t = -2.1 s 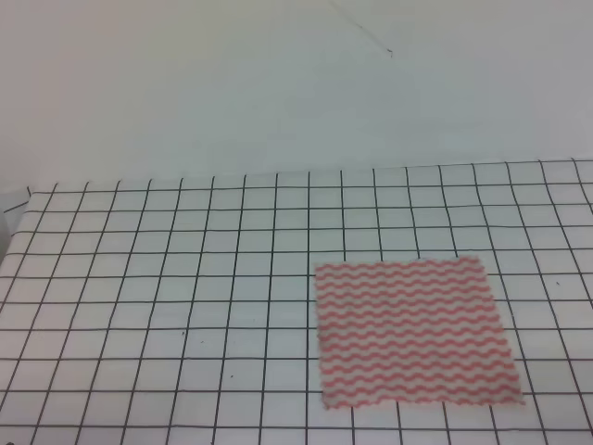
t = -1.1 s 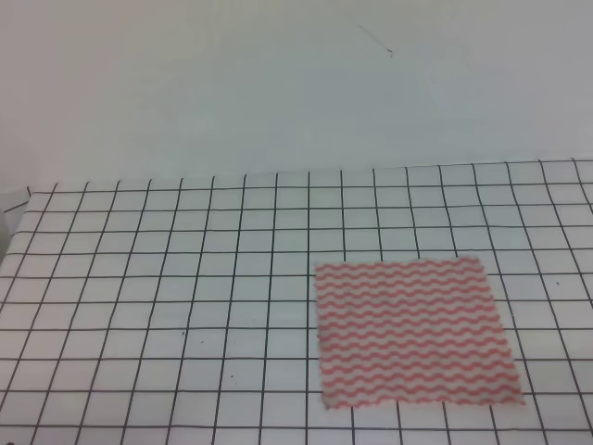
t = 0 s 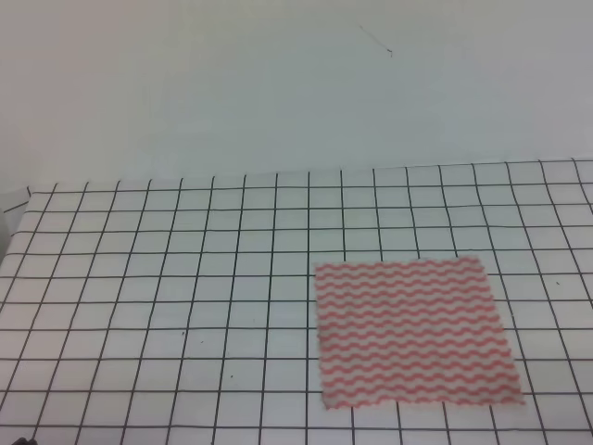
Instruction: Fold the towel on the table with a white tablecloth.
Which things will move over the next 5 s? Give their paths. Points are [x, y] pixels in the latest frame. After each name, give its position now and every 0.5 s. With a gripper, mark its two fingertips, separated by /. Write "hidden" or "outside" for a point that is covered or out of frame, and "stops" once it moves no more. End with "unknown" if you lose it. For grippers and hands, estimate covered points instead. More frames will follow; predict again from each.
left gripper: [33, 440]/[22, 439] [59, 439]/[44, 426] [57, 418]/[36, 403] [84, 420]/[64, 401] [111, 391]/[99, 370] [143, 388]/[135, 367] [150, 396]/[142, 375] [155, 402]/[147, 380] stops
right gripper: outside outside outside outside outside [572, 365]/[574, 387] [519, 370]/[522, 393] [514, 363]/[513, 399] [510, 350]/[511, 388] [514, 353]/[518, 393] [509, 348]/[511, 387]

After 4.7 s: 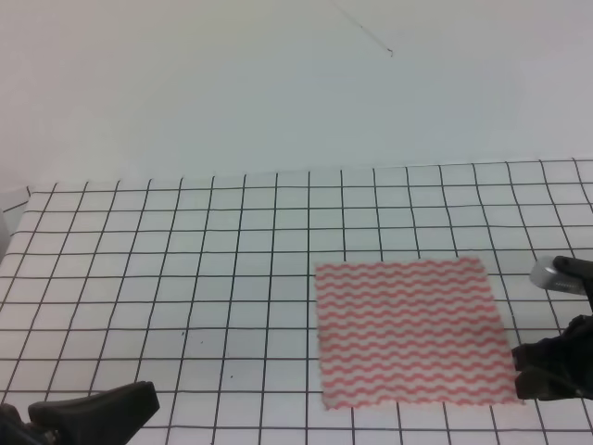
left gripper: [158, 405]/[150, 383] [158, 405]/[150, 383] [158, 405]/[150, 383] [158, 405]/[150, 383] [158, 408]/[151, 385] [164, 423]/[158, 400] [175, 441]/[172, 418] [171, 402]/[170, 380] [194, 381]/[193, 359] [207, 370]/[207, 349] [208, 373]/[209, 351]
right gripper: [514, 351]/[518, 391] [506, 346]/[507, 385] [507, 337]/[504, 370] [508, 300]/[508, 322] [499, 286]/[501, 302] [542, 287]/[545, 306] outside outside outside [527, 367]/[528, 385] [502, 372]/[502, 389]

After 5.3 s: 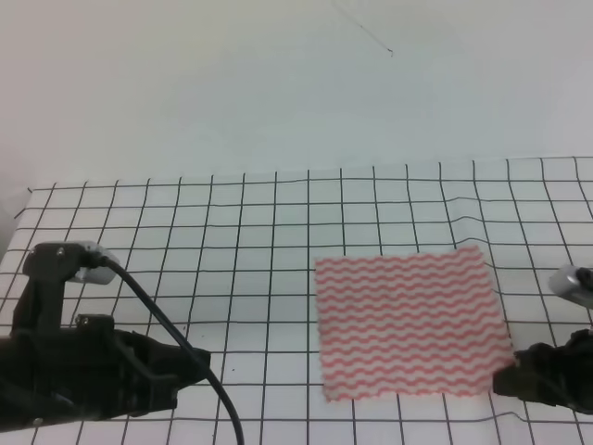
pink and white wavy-striped towel: [410, 326] [410, 326] [400, 311] [403, 301] [406, 291] [407, 287] stops
right gripper: [494, 375]/[494, 390] [491, 364]/[491, 381] [481, 299]/[481, 315] [472, 269]/[472, 284] [462, 239]/[462, 253] [434, 238]/[436, 252] [391, 252]/[408, 269] [366, 270]/[391, 289] [354, 293]/[376, 310] [355, 290]/[378, 309] [359, 281]/[382, 304]

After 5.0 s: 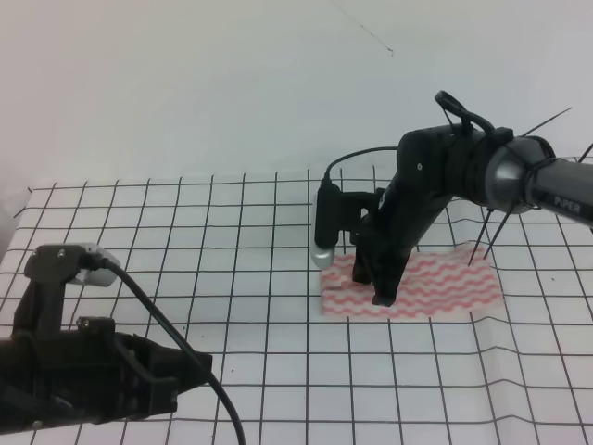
left gripper: [209, 378]/[211, 355] [210, 379]/[212, 356] [212, 384]/[214, 361] [213, 383]/[215, 361] [214, 381]/[216, 358] [215, 379]/[216, 355] [216, 379]/[218, 355] [219, 383]/[221, 359] stops
right gripper: [359, 281]/[382, 304] [353, 260]/[373, 289] [372, 252]/[385, 276] [432, 224]/[440, 234] [453, 219]/[458, 229] [473, 213]/[476, 225] [485, 219]/[487, 232] [484, 242]/[487, 254] [484, 266]/[487, 277] [470, 255]/[473, 266] [472, 260]/[474, 272]

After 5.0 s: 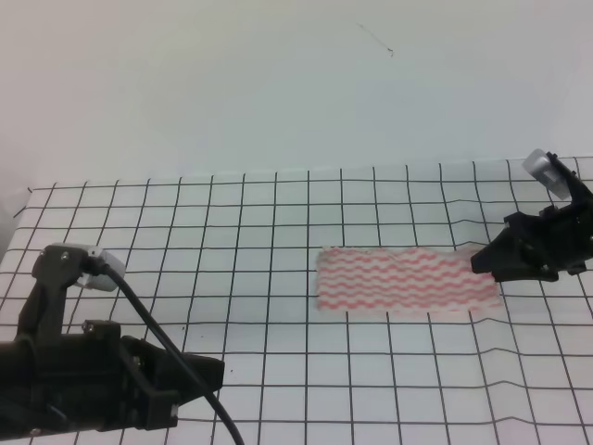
pink and white wavy-striped towel: [407, 279] [397, 279] [387, 278] [377, 278] [367, 277] [361, 277] [356, 276] [352, 276] stops
left gripper: [221, 387]/[223, 362] [223, 391]/[225, 367] [225, 395]/[227, 371] [226, 400]/[229, 375] [226, 400]/[229, 375] [226, 400]/[229, 375] [227, 405]/[230, 380] [227, 410]/[231, 385] [224, 397]/[227, 373] [223, 378]/[225, 354] [218, 380]/[220, 356]
right gripper: [472, 260]/[474, 272] [445, 258]/[448, 270] [419, 256]/[421, 269] [393, 255]/[395, 268] [364, 254]/[366, 267] [343, 253]/[345, 266] [327, 253]/[329, 267] [312, 253]/[314, 266] [324, 245]/[328, 257] [358, 237]/[364, 249] [371, 206]/[375, 218]

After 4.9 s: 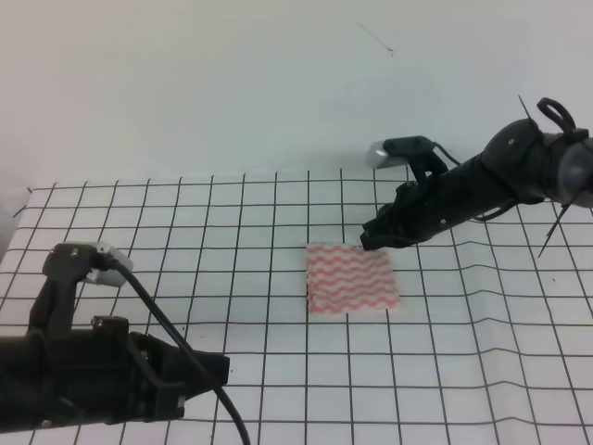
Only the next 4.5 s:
left gripper: [227, 382]/[229, 358] [183, 373]/[186, 349] [48, 361]/[44, 338] [52, 358]/[47, 335] [56, 355]/[50, 332] [59, 352]/[53, 329] outside outside outside outside
right gripper: [361, 237]/[366, 249] [408, 79]/[412, 94] outside outside outside outside outside outside outside outside

